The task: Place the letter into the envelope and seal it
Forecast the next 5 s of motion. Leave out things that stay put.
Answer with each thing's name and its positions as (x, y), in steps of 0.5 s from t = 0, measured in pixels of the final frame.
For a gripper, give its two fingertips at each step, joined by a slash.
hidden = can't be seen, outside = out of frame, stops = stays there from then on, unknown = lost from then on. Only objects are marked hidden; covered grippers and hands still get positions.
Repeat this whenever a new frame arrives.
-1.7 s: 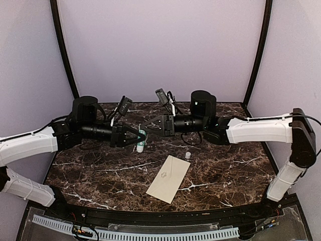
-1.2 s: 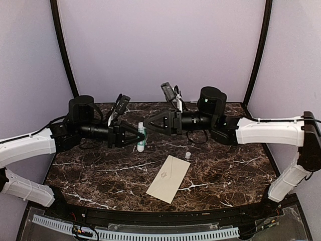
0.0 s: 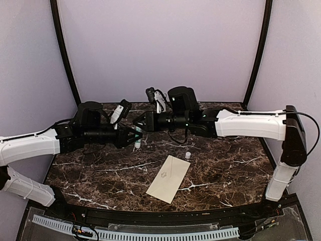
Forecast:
green and white glue stick: (138, 136) (139, 137) (141, 140) (143, 142) (142, 142) (136, 135) (137, 137) (138, 137) (139, 140) (140, 145) (139, 147)
robot's left gripper: (139, 133)/(142, 135) (140, 135)/(142, 137) (141, 137)/(143, 139) (146, 142)/(146, 144) (144, 140)/(144, 142) (137, 133)/(139, 135) (137, 135)/(140, 136) (138, 136)/(141, 137) (140, 139)/(143, 141) (143, 144)/(143, 146) (143, 148)/(141, 150)
robot's right gripper: (133, 123)/(137, 123) (132, 125)/(136, 125) (135, 126)/(138, 126) (138, 131)/(139, 130) (143, 124)/(147, 121) (142, 123)/(150, 123) (136, 126)/(141, 125) (134, 128)/(139, 128) (134, 128)/(137, 128) (135, 132)/(136, 131) (137, 132)/(137, 129)

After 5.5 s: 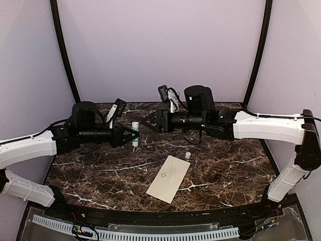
green and white glue stick: (135, 134) (135, 137) (135, 138) (135, 140) (135, 140) (134, 139) (133, 139) (133, 139) (133, 139) (133, 140) (136, 144)
robot's left gripper: (136, 133)/(138, 134) (135, 135)/(138, 137) (136, 137)/(139, 138) (136, 139)/(139, 140) (140, 144)/(140, 146) (139, 147)/(138, 149) (133, 135)/(136, 136) (133, 136)/(136, 137) (134, 137)/(137, 139) (134, 139)/(137, 141) (138, 146)/(139, 147)
robot's right gripper: (142, 122)/(150, 121) (134, 128)/(142, 127) (129, 128)/(136, 128) (130, 130)/(134, 129) (132, 134)/(133, 133) (134, 126)/(138, 121) (134, 123)/(143, 123) (128, 125)/(132, 125) (126, 127)/(132, 127) (128, 129)/(131, 128) (129, 134)/(131, 134)

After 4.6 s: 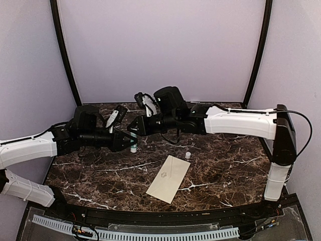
green and white glue stick: (133, 140) (137, 144) (139, 143) (128, 131) (132, 139) (135, 140) (136, 142) (136, 142) (139, 143) (138, 141) (135, 138)
robot's left gripper: (134, 140)/(137, 141) (139, 147)/(138, 149) (140, 141)/(141, 144) (127, 131)/(130, 132) (132, 138)/(135, 139) (135, 140)/(138, 142) (136, 141)/(139, 143) (137, 141)/(139, 143) (142, 143)/(142, 145) (140, 145)/(138, 147) (136, 136)/(137, 138)
robot's right gripper: (128, 129)/(131, 129) (129, 136)/(129, 135) (134, 127)/(136, 122) (141, 114)/(152, 114) (128, 127)/(138, 126) (129, 129)/(136, 128) (126, 132)/(134, 130) (130, 132)/(134, 131) (133, 133)/(135, 132) (130, 135)/(130, 133) (134, 121)/(143, 118)

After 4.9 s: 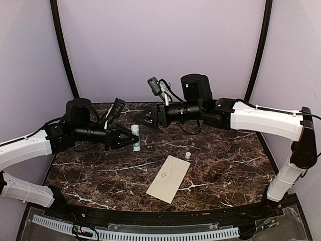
green and white glue stick: (136, 138) (132, 138) (132, 139) (134, 141) (139, 143) (146, 147) (146, 149) (146, 149) (166, 145) (188, 142) (189, 140)
robot's left gripper: (137, 137)/(138, 139) (133, 136)/(135, 138) (133, 138)/(136, 140) (136, 144)/(137, 146) (142, 144)/(143, 147) (147, 146)/(149, 149) (146, 147)/(148, 150) (146, 146)/(148, 149) (134, 133)/(143, 141) (95, 118)/(107, 119) (95, 119)/(107, 120)
robot's right gripper: (134, 120)/(141, 117) (129, 131)/(138, 128) (129, 131)/(132, 130) (128, 137)/(135, 131) (145, 124)/(156, 120) (141, 138)/(150, 135) (140, 142)/(145, 141) (141, 141)/(145, 140) (163, 132)/(167, 131) (187, 135)/(191, 134) (186, 136)/(190, 136)

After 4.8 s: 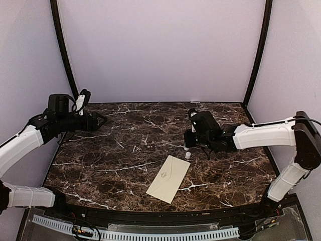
green and white glue stick: (188, 140) (191, 140) (186, 139) (174, 137) (169, 138) (157, 134) (138, 125) (130, 121) (128, 120) (126, 111) (124, 98)
small white cap: (188, 155) (188, 155) (188, 155) (188, 155) (188, 155) (188, 155) (188, 155) hidden hidden hidden (169, 105)
robot's left gripper: (94, 119)/(106, 119) (116, 127)/(126, 129) (154, 127)/(159, 131) (173, 134)/(175, 141) (171, 136)/(174, 140) (168, 141)/(170, 142) (141, 126)/(144, 127) (132, 119)/(135, 118) (131, 118)/(134, 117) (129, 113)/(131, 112) (126, 95)/(126, 92)
robot's right gripper: (186, 134)/(190, 134) (189, 136)/(193, 136) (187, 132)/(190, 132) (171, 128)/(173, 127) (164, 130)/(166, 129) (166, 126)/(175, 124) (183, 142)/(194, 142) (183, 153)/(192, 151) (186, 155)/(192, 154) (185, 149)/(189, 149) (170, 105)/(173, 105)

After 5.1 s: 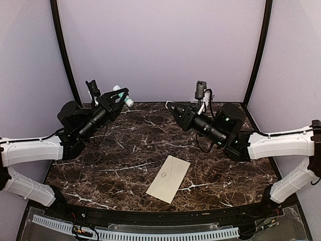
green and white glue stick: (123, 96) (126, 90) (128, 85) (130, 83) (131, 84) (131, 83) (131, 82) (132, 81) (132, 79) stops
small white cap: (169, 105) (155, 98) (144, 92) (142, 93) (142, 92) (142, 91) (142, 91) (142, 90) (143, 88) stops
robot's left gripper: (127, 93)/(127, 90) (127, 81)/(125, 77) (133, 82)/(131, 78) (134, 80)/(132, 77) (135, 81)/(134, 77) (135, 80)/(133, 76) (136, 79)/(134, 75) (136, 79)/(134, 75) stops
robot's right gripper: (168, 104)/(170, 104) (152, 93)/(156, 92) (140, 93)/(144, 91) (138, 94)/(142, 92) (137, 93)/(141, 90) (137, 92)/(142, 90) (138, 91)/(143, 88) (138, 90)/(143, 87) (137, 89)/(142, 87) (138, 87)/(143, 85) (139, 87)/(143, 84)

